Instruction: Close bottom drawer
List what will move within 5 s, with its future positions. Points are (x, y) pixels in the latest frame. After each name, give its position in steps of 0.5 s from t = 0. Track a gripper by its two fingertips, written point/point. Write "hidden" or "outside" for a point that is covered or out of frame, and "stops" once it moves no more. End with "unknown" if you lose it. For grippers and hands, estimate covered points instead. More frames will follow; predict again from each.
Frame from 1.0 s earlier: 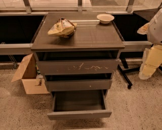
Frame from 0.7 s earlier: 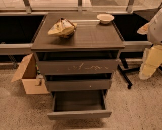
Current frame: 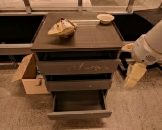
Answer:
robot gripper with yellow fingers: (122, 49)/(126, 89) (109, 60)/(114, 97) (107, 62)/(113, 98) (97, 78)/(105, 111) (92, 87)/(101, 118) (88, 93)/(98, 123) (84, 100)/(94, 127) (79, 107)/(90, 129) (78, 112)/(88, 129) (79, 120)/(85, 129) (80, 127)/(82, 129)

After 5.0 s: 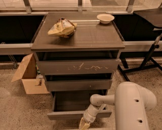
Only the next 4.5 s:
gray drawer: (79, 105) (79, 105) (79, 104) (79, 103) (79, 101) (79, 101) (79, 101) (79, 101) (79, 99) (78, 96)
robot gripper with yellow fingers: (80, 127)/(82, 129) (86, 127)/(87, 129) (89, 123)/(91, 129) (92, 116)/(93, 129) (94, 110)/(96, 129) (94, 111)/(96, 127) (95, 111)/(97, 119) (96, 110)/(97, 112) (96, 105)/(97, 108) (97, 96)/(97, 110)

